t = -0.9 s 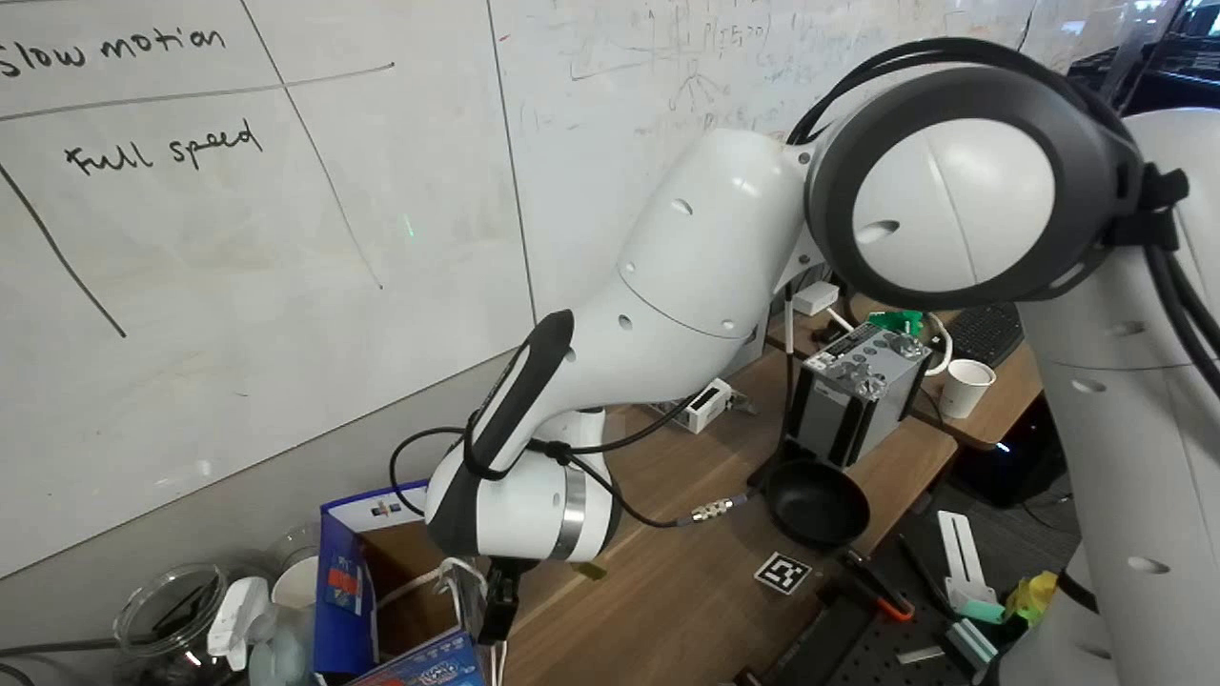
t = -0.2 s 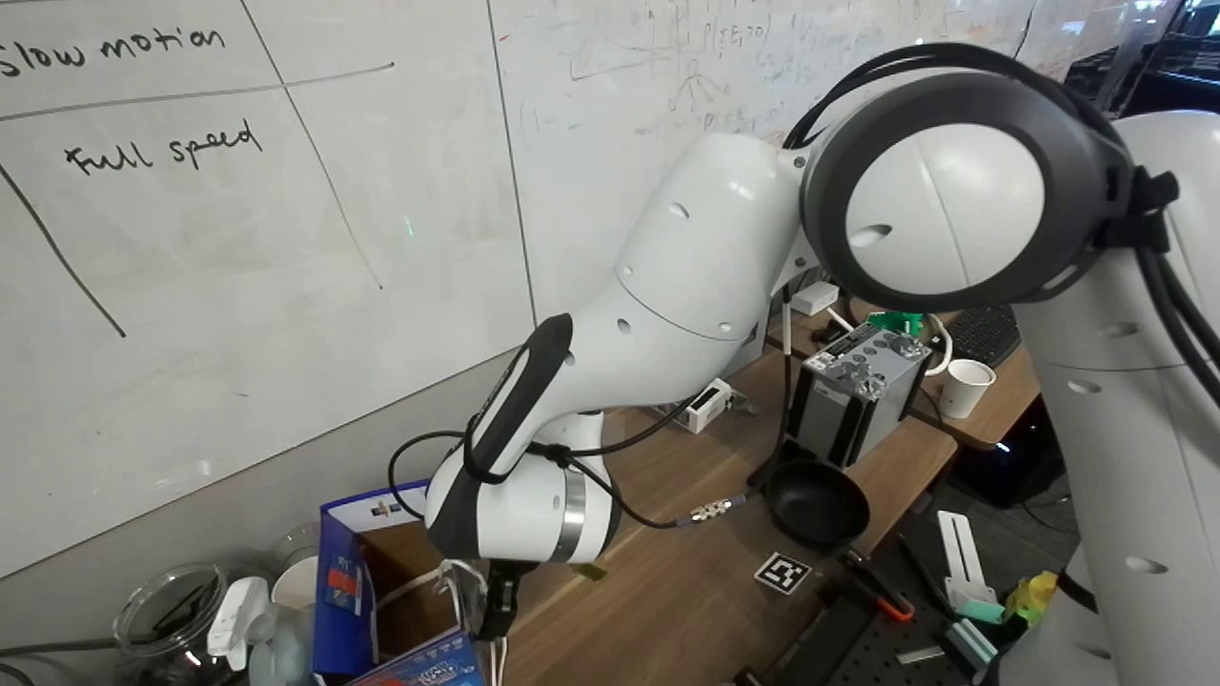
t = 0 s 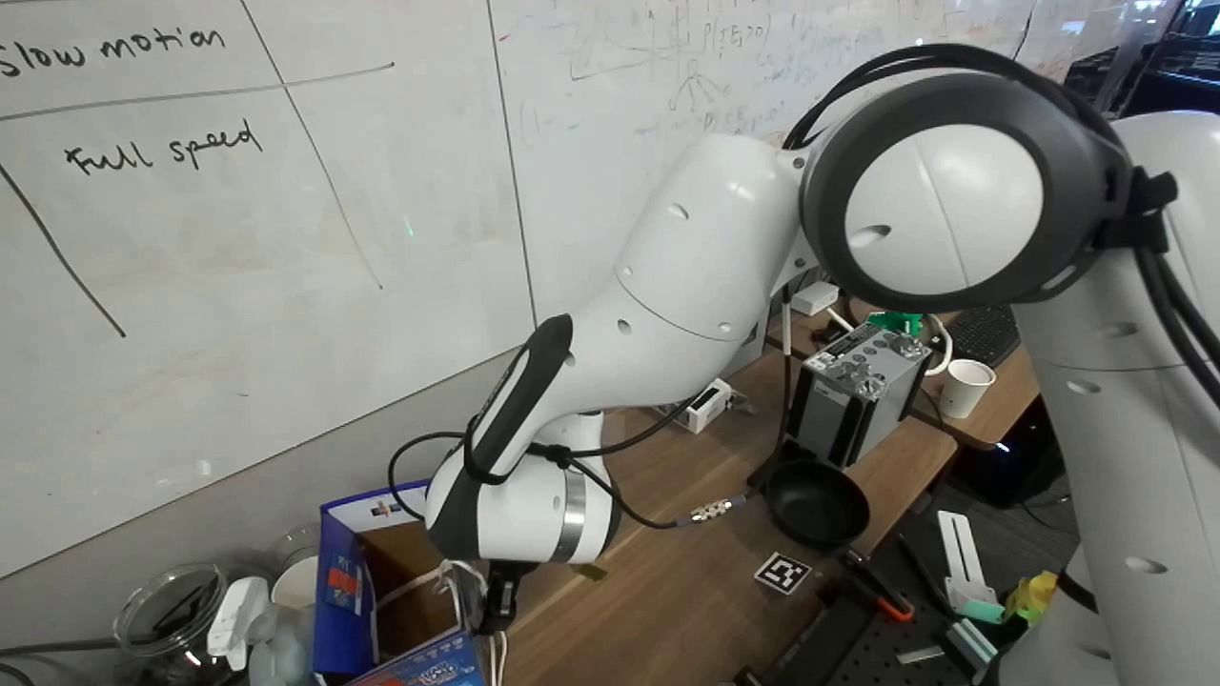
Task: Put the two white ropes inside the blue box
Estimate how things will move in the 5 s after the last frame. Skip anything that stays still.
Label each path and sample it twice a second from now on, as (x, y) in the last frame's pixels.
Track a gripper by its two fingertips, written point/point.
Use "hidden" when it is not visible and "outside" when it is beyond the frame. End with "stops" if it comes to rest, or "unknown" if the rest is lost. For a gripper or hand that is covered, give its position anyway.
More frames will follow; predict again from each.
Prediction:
white rope: (475, 612) (478, 613) (473, 577) (457, 511) (404, 438) (348, 453) (346, 468) (355, 480) (396, 546) (419, 593) (419, 593)
white rope: (457, 614) (459, 614) (456, 596) (440, 532) (403, 480) (367, 489) (364, 508) (365, 526) (391, 580) (408, 615) (408, 615)
gripper: (489, 605)/(487, 633) (490, 614)/(490, 616) (467, 568)/(467, 571) (439, 434)/(439, 437) (363, 312)/(361, 316) (289, 319)/(286, 323) (291, 343)/(288, 347) (298, 368)/(296, 371) (319, 373)/(306, 400) (381, 369)/(359, 435) (554, 323)/(542, 389)

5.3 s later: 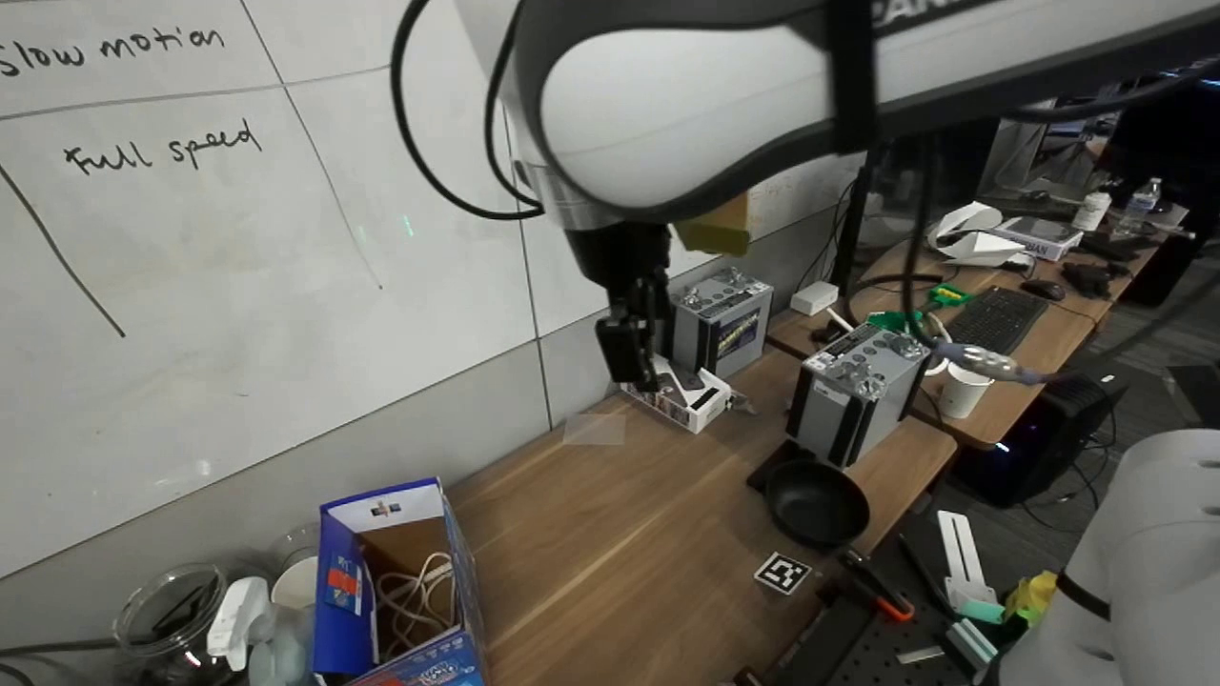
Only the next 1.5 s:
gripper: (663, 314)/(650, 382) (802, 338)/(774, 404) (916, 358)/(876, 422) (917, 351)/(869, 400)

